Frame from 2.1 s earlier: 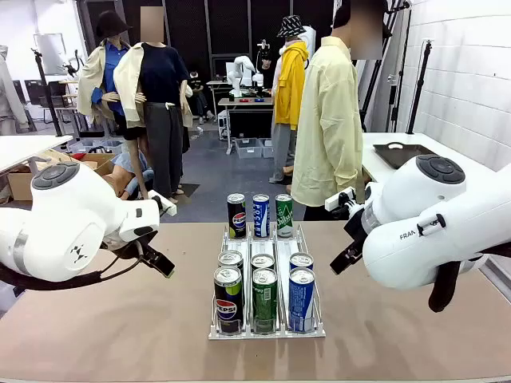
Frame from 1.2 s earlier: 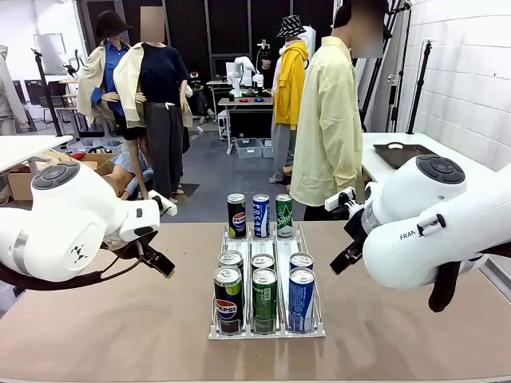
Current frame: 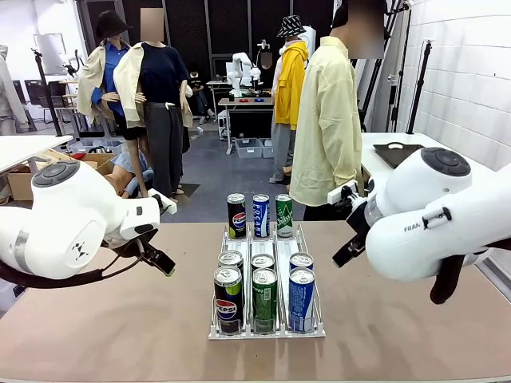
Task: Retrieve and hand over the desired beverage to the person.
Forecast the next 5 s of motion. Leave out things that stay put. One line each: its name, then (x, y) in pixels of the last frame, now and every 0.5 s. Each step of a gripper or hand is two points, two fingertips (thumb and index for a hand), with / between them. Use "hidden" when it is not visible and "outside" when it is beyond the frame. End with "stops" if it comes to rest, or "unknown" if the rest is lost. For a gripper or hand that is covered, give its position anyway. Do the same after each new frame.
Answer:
black serving tray: (408, 156) (408, 156) (408, 156) (408, 155) (406, 147) (389, 136) (339, 144) (295, 152) (267, 161) (256, 168) (254, 169)
hand on the left: outside (354, 199)/(349, 204) outside outside (421, 147)/(420, 155) (380, 132)/(382, 144) (312, 139)/(308, 153) (258, 145)/(253, 160) (227, 154)/(221, 166) (217, 160)/(210, 172) (216, 162)/(208, 174)
hand on the right: outside outside outside outside (397, 126)/(401, 131) (393, 115)/(400, 125) (362, 130)/(369, 139) (332, 140)/(338, 150) (308, 147)/(315, 162) (298, 151)/(305, 167) (296, 152)/(304, 169)
robot's left gripper: (168, 272)/(144, 257) (156, 235)/(132, 228) (138, 203)/(120, 209) (97, 160)/(93, 180) (68, 167)/(70, 189) (70, 172)/(71, 194) stops
robot's right gripper: (363, 244)/(338, 263) (378, 211)/(354, 225) (388, 190)/(367, 192) (421, 184)/(410, 173) (444, 178)/(447, 159) (445, 182)/(448, 163) stops

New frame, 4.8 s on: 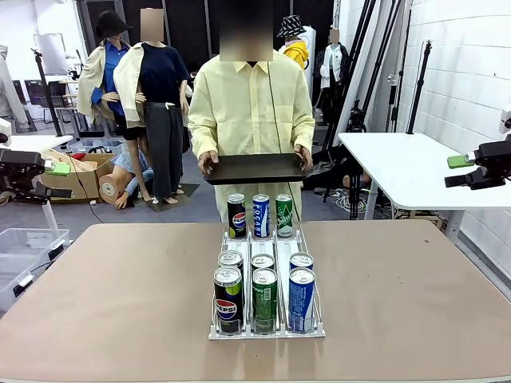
black serving tray: (255, 168) (254, 170) (259, 173) (262, 175) (260, 176) (258, 178) (261, 179) (263, 185) (263, 190) stops
blue Pocari Sweat can: (261, 216) (261, 216) (261, 216) (261, 216) (261, 216) (261, 216) (261, 216) (261, 216) (261, 216) (262, 211) (261, 192)
hand on the left: (216, 161)/(208, 173) (215, 163)/(207, 175) (219, 167)/(211, 177) (221, 168)/(212, 179) (221, 169)/(210, 180) (218, 169)/(209, 181) (221, 170)/(211, 182) (227, 167)/(215, 180) (263, 199)/(243, 211) (272, 205)/(251, 217) (271, 190)/(252, 200)
hand on the right: (296, 151)/(304, 168) (295, 153)/(304, 171) (305, 164)/(310, 175) (308, 170)/(312, 179) (306, 171)/(310, 179) (304, 172)/(307, 180) (309, 174)/(311, 184) (310, 179)/(312, 187) (309, 184)/(310, 193) stops

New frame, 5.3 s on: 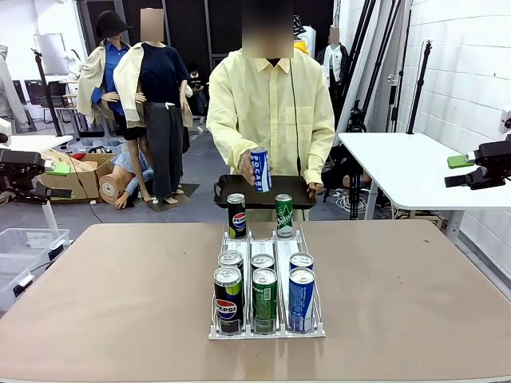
blue Pocari Sweat can: (260, 170) (260, 156) (260, 158) (259, 159) (258, 174) (261, 203) (262, 215) stops
hand on the left: (270, 168)/(252, 179) (271, 156)/(252, 165) (271, 156)/(253, 166) (270, 157)/(252, 167) (269, 172)/(250, 182) (271, 199)/(252, 208) (272, 210)/(252, 220) (259, 205)/(241, 216) (239, 195)/(224, 206) (218, 184)/(208, 196) (215, 184)/(207, 195)

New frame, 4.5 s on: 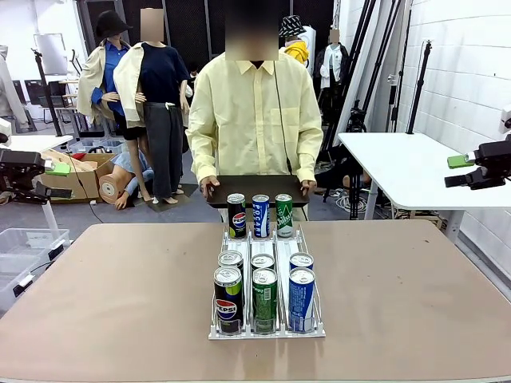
robot's right gripper: (446, 182)/(449, 163) (446, 182)/(449, 163) (446, 182)/(449, 163) (445, 182)/(448, 163) (412, 185)/(409, 168) (368, 212)/(355, 205) (350, 234)/(328, 239) (337, 243)/(308, 257) (335, 264)/(302, 281) (326, 275)/(294, 293) (319, 269)/(286, 286)

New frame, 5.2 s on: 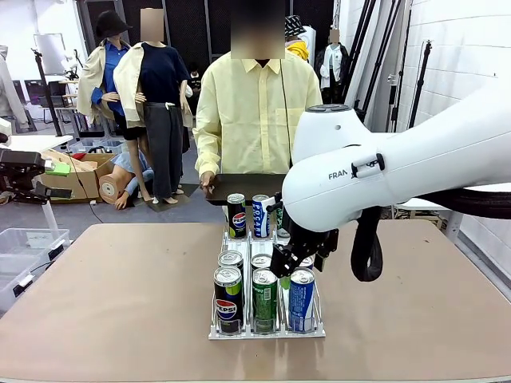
blue Pocari Sweat can: (301, 300) (301, 300) (301, 300) (301, 300) (301, 300) (302, 299) (302, 295) (306, 269) (327, 229) (373, 204) (410, 193)
blue Pocari Sweat can: (301, 282) (301, 282) (301, 282) (301, 282) (301, 282) (301, 282) (301, 282) hidden (302, 300) stops
robot's right gripper: (317, 271)/(284, 287) (317, 277)/(284, 293) (318, 280)/(285, 296) (317, 281)/(287, 296) (313, 286)/(293, 296) (313, 286)/(293, 296) (313, 283)/(293, 294) (316, 251)/(296, 262) (334, 209)/(313, 219) (381, 183)/(359, 192) (433, 175)/(412, 182)

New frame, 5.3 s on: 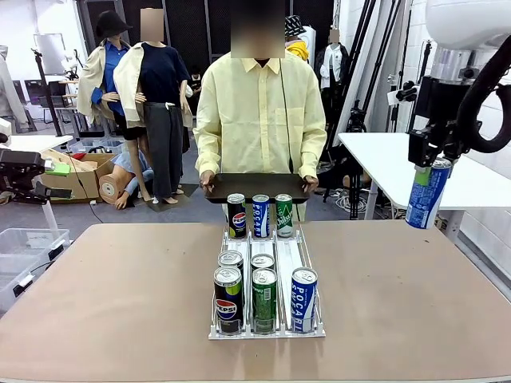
black serving tray: (257, 188) (257, 187) (259, 178) (262, 167) (260, 177) (260, 197) (260, 208) (261, 210) (262, 212) stops
blue Pocari Sweat can: (428, 193) (424, 194) (423, 194) (423, 194) (423, 194) (423, 194) (423, 194) (416, 192) (382, 185) (347, 177) (327, 172)
hand on the left: (209, 182)/(206, 192) (209, 181)/(206, 192) (209, 173)/(205, 183) (209, 164)/(204, 171) (199, 175)/(192, 183) (189, 194)/(182, 201) (186, 204)/(178, 210) (186, 207)/(177, 213) (188, 208)/(179, 214) stops
hand on the right: (306, 180)/(307, 191) (306, 179)/(306, 190) (310, 170)/(310, 181) (315, 159)/(316, 171) (322, 168)/(326, 180) (330, 188)/(336, 199) (335, 197)/(340, 208) (336, 199)/(342, 209) (338, 202)/(344, 212) (339, 204)/(345, 214) (340, 206)/(347, 215)
robot's right gripper: (444, 176)/(422, 183) (438, 177)/(417, 184) (438, 177)/(417, 184) (438, 177)/(417, 184) (438, 177)/(417, 184) (438, 177)/(417, 184) (438, 177)/(417, 184) (438, 178)/(417, 185) (428, 174)/(407, 180) (363, 157)/(345, 163) (328, 158)/(312, 164)

